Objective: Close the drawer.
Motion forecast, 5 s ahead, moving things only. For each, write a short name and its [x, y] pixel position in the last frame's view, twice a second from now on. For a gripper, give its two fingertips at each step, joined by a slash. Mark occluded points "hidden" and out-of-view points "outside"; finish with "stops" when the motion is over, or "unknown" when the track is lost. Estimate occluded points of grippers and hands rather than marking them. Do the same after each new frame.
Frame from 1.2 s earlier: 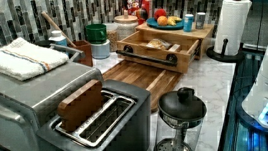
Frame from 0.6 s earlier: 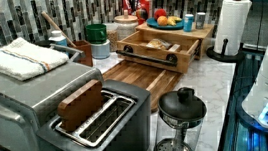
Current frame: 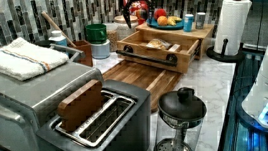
wooden drawer with black handle: [157, 51] [157, 51] [157, 51] [157, 51] [157, 51] [159, 50] [161, 48] [165, 44] [170, 41] [173, 38] [173, 38]
black robot gripper: [130, 28]/[150, 24] [135, 40]/[147, 36] [127, 45]/[132, 41] [132, 55]/[134, 52] [142, 68]/[143, 65] [145, 69]/[146, 67] [147, 65]/[148, 64] [152, 60]/[153, 59] [157, 55]/[158, 53] [162, 51]/[162, 49] [162, 51]/[162, 49]

